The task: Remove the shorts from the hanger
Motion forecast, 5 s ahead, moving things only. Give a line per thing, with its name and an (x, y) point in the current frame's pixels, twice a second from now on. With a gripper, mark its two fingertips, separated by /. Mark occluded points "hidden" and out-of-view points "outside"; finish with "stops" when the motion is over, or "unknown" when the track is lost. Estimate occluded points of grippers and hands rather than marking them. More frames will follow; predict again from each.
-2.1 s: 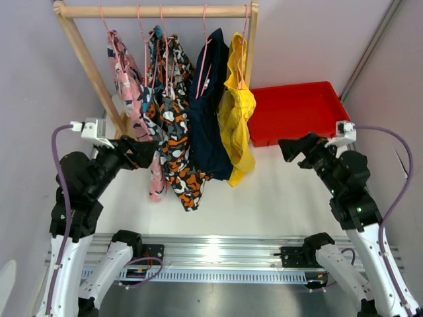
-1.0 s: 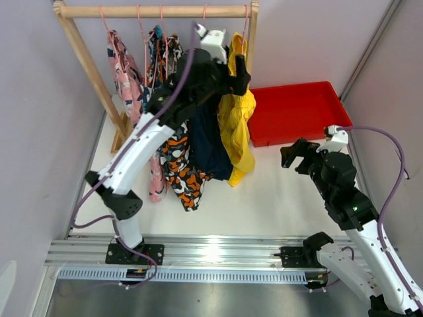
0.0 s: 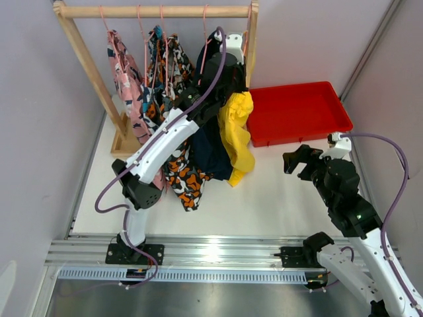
yellow shorts: (237, 115) (226, 119) (212, 125) (190, 149) (183, 176) (195, 183) (207, 177) (224, 172) (251, 150) (293, 116) (335, 81)
pink wire hanger: (246, 50) (229, 58) (210, 67) (185, 105) (174, 138) (180, 143) (184, 138) (189, 126) (193, 117) (201, 115) (209, 114)
robot's left gripper: (245, 74)/(245, 74) (227, 68)/(227, 68) (206, 62)/(206, 62) (167, 131)/(167, 131) (164, 164)/(164, 164) (161, 168)/(161, 168) (169, 169)/(169, 169) (173, 168)/(173, 168) (178, 148)/(178, 148) (197, 126)/(197, 126) (202, 136)/(202, 136)
robot's right gripper: (284, 154)/(308, 158) (283, 156)/(306, 160) (282, 156)/(305, 159) (267, 155)/(287, 147) (248, 143)/(264, 126) (241, 137)/(241, 137) (275, 116)/(275, 116) (288, 105)/(288, 105) (277, 121)/(277, 121) (282, 100)/(282, 100) outside

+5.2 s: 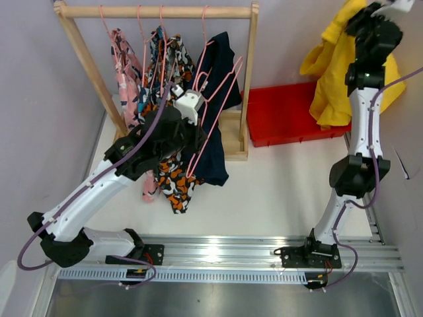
yellow shorts: (348, 71) (314, 108) (312, 109) stops
navy shorts: (209, 111) (209, 111) (209, 111) (209, 111) (209, 111) (209, 111) (209, 111) (207, 112) (200, 107) (189, 132) (186, 170)
pink wire hanger: (211, 114) (206, 80) (219, 64) (231, 49) (232, 58) (227, 63) (223, 63) (222, 63) (224, 63) stops
pink wire hanger: (204, 58) (204, 58) (204, 58) (204, 58) (204, 58) (204, 58) (204, 58) (204, 58) (194, 54) (185, 91) (189, 134)
robot's left gripper: (206, 136)/(206, 136) (203, 103)/(203, 103) (231, 74)/(231, 74) (236, 60)/(237, 60) (197, 65)/(224, 70) (170, 66)/(199, 71) (188, 79)/(206, 82) (197, 80)/(197, 80) (186, 71)/(186, 71) (167, 116)/(167, 116) (173, 161)/(173, 161)
robot's right gripper: (356, 5)/(356, 5) (291, 97)/(308, 106) (276, 124)/(294, 131) (256, 148)/(275, 150) (249, 153)/(268, 154) (249, 157)/(269, 158) (256, 165)/(276, 166) (256, 167)/(277, 168) (260, 165)/(281, 166) (263, 149)/(286, 148) (243, 145)/(262, 135)

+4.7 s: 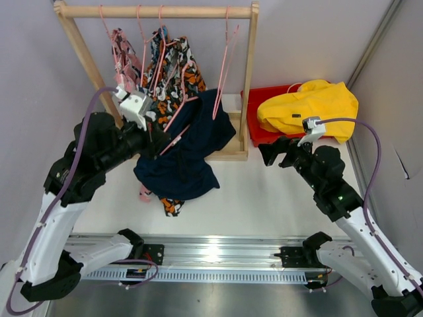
navy shorts: (185, 149) (187, 183) (188, 184) (214, 171) (233, 161) (238, 160) (243, 167) (255, 171) (298, 118) (325, 84) (312, 107)
pink wire hanger: (183, 116) (192, 145) (193, 148) (202, 139) (214, 132) (221, 124) (206, 108) (204, 96) (196, 99) (191, 107) (200, 85)
robot's left gripper: (169, 135)/(169, 135) (168, 165)/(168, 165) (166, 171)/(166, 171) (169, 172)/(169, 172) (178, 172)/(178, 172) (182, 166)/(182, 166) (182, 161)/(182, 161) (186, 129)/(186, 129) (189, 142)/(189, 142) (185, 143)/(185, 143) (196, 121)/(196, 121)
robot's right gripper: (260, 145)/(281, 141) (239, 148)/(258, 137) (250, 141)/(250, 141) (282, 111)/(282, 111) (317, 96)/(317, 96) (318, 104)/(318, 104) (324, 109)/(324, 109) (271, 139)/(272, 138) (321, 47)/(321, 47) (350, 14)/(350, 14) (282, 129)/(294, 139)

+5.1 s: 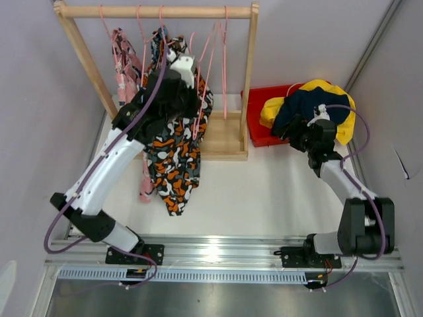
orange and black camouflage shorts: (176, 125) (176, 125) (176, 125) (176, 125) (176, 125) (176, 125) (174, 119) (170, 119) (174, 162) (189, 187) (207, 195)
teal and orange patterned shorts: (157, 107) (157, 107) (157, 107) (157, 107) (157, 107) (157, 107) (157, 107) (157, 107) (161, 109) (165, 115) (165, 116)
pink wire hanger: (225, 63) (227, 63) (227, 63) (234, 62) (235, 62) (232, 63) (226, 63) (221, 63) stops
pink wire hanger: (202, 78) (207, 41) (214, 53) (208, 60) (210, 63) (213, 63) (211, 63) (207, 63) stops
pink wire hanger: (165, 56) (165, 56) (165, 56) (165, 56) (165, 56) (165, 56) (160, 51) (153, 52) (168, 126) (190, 163) (189, 156)
robot's left gripper: (199, 104)/(199, 104) (212, 65)/(212, 65) (220, 76)/(220, 76) (189, 84)/(211, 88) (145, 75)/(170, 76) (157, 81)/(169, 81) (164, 78)/(164, 78) (148, 79)/(148, 79) (158, 154)/(158, 154) (171, 191)/(171, 191) (165, 186)/(165, 186)
robot's right gripper: (277, 130)/(290, 138) (274, 148)/(289, 153) (274, 155)/(289, 160) (268, 159)/(284, 163) (269, 161)/(286, 165) (270, 166)/(287, 170) (270, 167)/(287, 171) (270, 167)/(286, 171) (260, 152)/(276, 145) (250, 153)/(265, 137) (261, 146)/(281, 129)

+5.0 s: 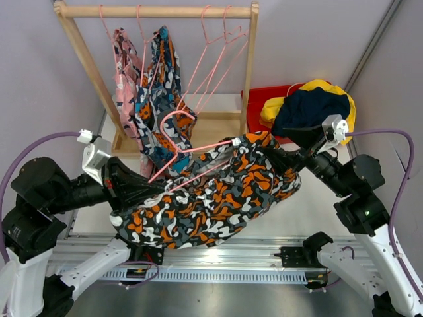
orange and black camouflage shorts: (208, 195) (197, 186) (211, 173) (228, 160) (243, 163) (213, 182) (239, 194) (244, 196) (282, 131) (304, 103) (307, 107)
pink wire hanger: (189, 157) (189, 150) (192, 142) (202, 134) (190, 109) (159, 82) (121, 70) (148, 89) (165, 87) (170, 78) (175, 69)
robot's left gripper: (165, 186)/(165, 186) (164, 180)/(164, 180) (168, 175)/(168, 175) (176, 171)/(176, 171) (180, 163)/(180, 163) (165, 129)/(165, 129) (140, 119)/(140, 119) (155, 137)/(155, 137) (168, 117)/(168, 117) (169, 110)/(169, 110) (181, 85)/(181, 85)
robot's right gripper: (262, 146)/(282, 129) (251, 145)/(252, 144) (278, 109)/(278, 109) (298, 101)/(298, 101) (310, 108)/(310, 108) (265, 141)/(265, 141) (271, 159)/(271, 159) (275, 160)/(275, 160) (306, 72)/(306, 72) (333, 36)/(341, 39) (281, 126)/(297, 135)

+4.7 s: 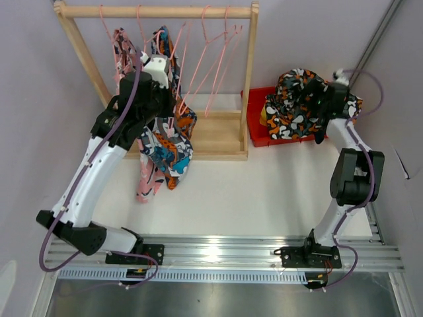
teal and orange patterned shorts: (165, 116) (165, 116) (165, 116) (165, 116) (166, 115) (167, 112) (167, 112) (161, 111) (154, 141) (168, 174) (187, 182)
pink wire hanger: (205, 61) (206, 61) (206, 61) (207, 61) (208, 61) (209, 61) (210, 61) stops
pink wire hanger: (173, 73) (177, 65) (181, 57) (183, 55) (179, 61) (180, 61) (181, 61) (182, 61) (185, 61) stops
pink wire hanger: (149, 54) (149, 54) (149, 54) (149, 54) (150, 54) (152, 53) (150, 53) (139, 50) (137, 84) (169, 128) (195, 138)
robot's left gripper: (174, 101)/(174, 101) (188, 68)/(188, 68) (187, 75)/(190, 75) (157, 86)/(179, 88) (137, 84)/(160, 84) (135, 71)/(157, 70) (150, 72)/(150, 72) (146, 69)/(146, 69) (127, 99)/(127, 99) (174, 165)/(174, 165) (163, 154)/(163, 154)
robot's right gripper: (297, 94)/(314, 104) (274, 142)/(290, 150) (263, 156)/(280, 160) (259, 158)/(276, 162) (262, 161)/(280, 164) (264, 165)/(282, 167) (264, 168)/(282, 170) (264, 168)/(282, 171) (263, 156)/(282, 155) (263, 153)/(279, 141) (262, 153)/(278, 139)

